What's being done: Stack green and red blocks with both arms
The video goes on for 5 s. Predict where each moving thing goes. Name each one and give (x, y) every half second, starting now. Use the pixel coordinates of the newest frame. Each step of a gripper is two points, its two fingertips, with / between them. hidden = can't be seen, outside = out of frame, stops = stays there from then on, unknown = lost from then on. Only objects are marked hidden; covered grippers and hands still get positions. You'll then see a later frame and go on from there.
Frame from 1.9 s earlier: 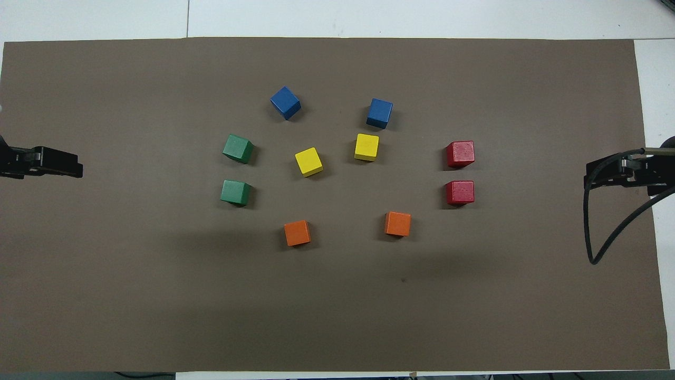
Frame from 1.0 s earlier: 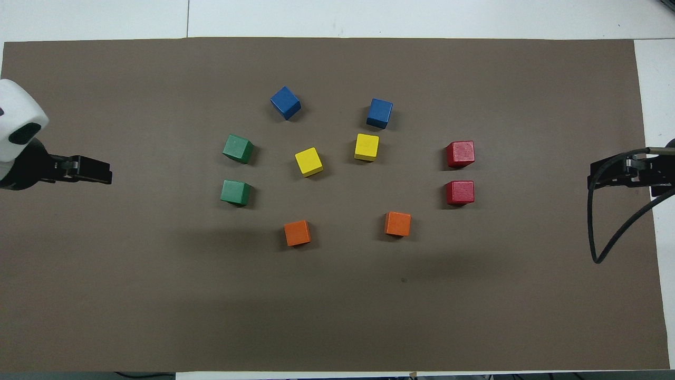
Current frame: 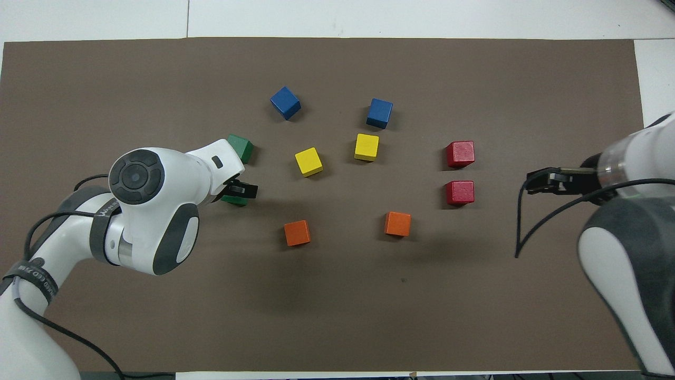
green block: (235, 192) (235, 192) (235, 192) (238, 194) (225, 190) (111, 185) (92, 194) stops
red block: (460, 192) (460, 192) (460, 192) (460, 192) (460, 192) (459, 194) (484, 190) (546, 183) (539, 184) stops
robot's left gripper: (247, 187)/(209, 179) (253, 187)/(218, 177) (255, 191)/(221, 183) (254, 196)/(226, 190) (238, 191)/(218, 186) (118, 183)/(96, 180) (103, 197)/(82, 198) (110, 196)/(88, 196) (98, 170)/(59, 166) (188, 143)/(150, 133) (233, 146)/(198, 137)
robot's right gripper: (582, 194)/(532, 188) (513, 191)/(470, 184) (488, 192)/(449, 188) (484, 190)/(446, 188) (479, 190)/(443, 188) (469, 196)/(443, 195) (496, 195)/(473, 195) (564, 187)/(540, 188) (552, 186)/(531, 188) (552, 187)/(531, 189) (559, 186)/(524, 190)

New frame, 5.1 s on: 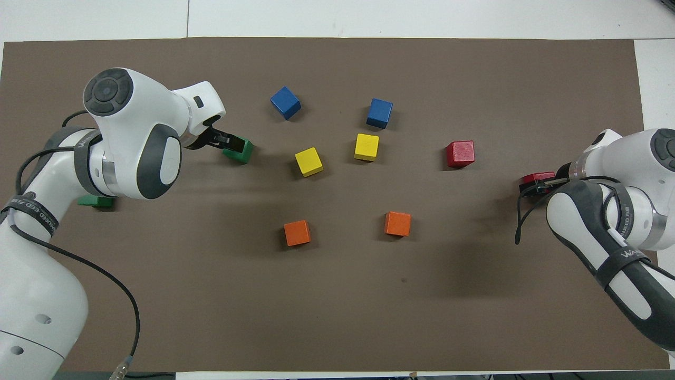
green block: (237, 149) (237, 149) (237, 149) (238, 149) (240, 151) (196, 147) (110, 164) (63, 184) (69, 186) (74, 189) (77, 190)
red block: (460, 154) (460, 154) (460, 154) (460, 154) (460, 154) (458, 155) (490, 161) (529, 168) (542, 173) (555, 177) (553, 181)
robot's left gripper: (237, 145)/(201, 136) (254, 148)/(220, 138) (253, 154)/(219, 143) (254, 155)/(221, 144) (250, 150)/(229, 143) (234, 146)/(214, 140) (104, 168)/(80, 164) (82, 190)/(60, 187) (91, 195)/(70, 192) (89, 191)/(67, 188) (88, 190)/(66, 187)
robot's right gripper: (560, 187)/(523, 192) (551, 180)/(509, 182) (508, 163)/(468, 165) (495, 148)/(456, 149) (484, 147)/(447, 148) (472, 154)/(439, 153) (482, 161)/(460, 161) (574, 179)/(547, 179) (579, 183)/(555, 185) (565, 180)/(543, 182) (560, 183)/(538, 185)

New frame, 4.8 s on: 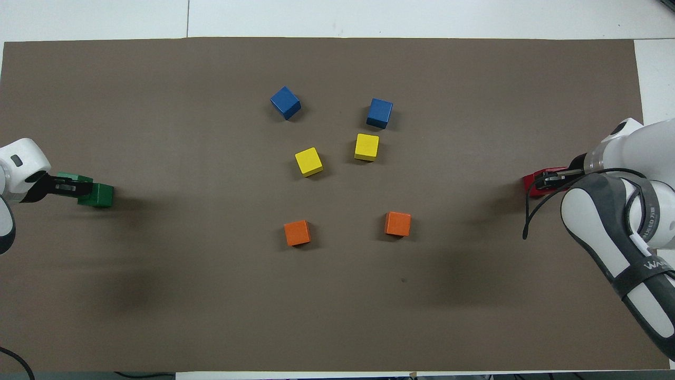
robot's left gripper: (86, 186)/(65, 183) (92, 197)/(71, 194) (92, 196)/(71, 194) (93, 193)/(72, 190) (96, 190)/(74, 186) (106, 194)/(70, 187) (87, 182)/(50, 174) (49, 153)/(2, 153) (51, 174)/outside (56, 182)/(1, 184) (51, 180)/outside
robot's right gripper: (561, 182)/(538, 184) (561, 185)/(539, 187) (562, 187)/(539, 188) (562, 185)/(539, 186) (563, 185)/(538, 186) (572, 185)/(533, 187) (588, 175)/(544, 177) (642, 192)/(588, 194) (669, 195)/(611, 196) outside/(618, 196) outside/(619, 196)

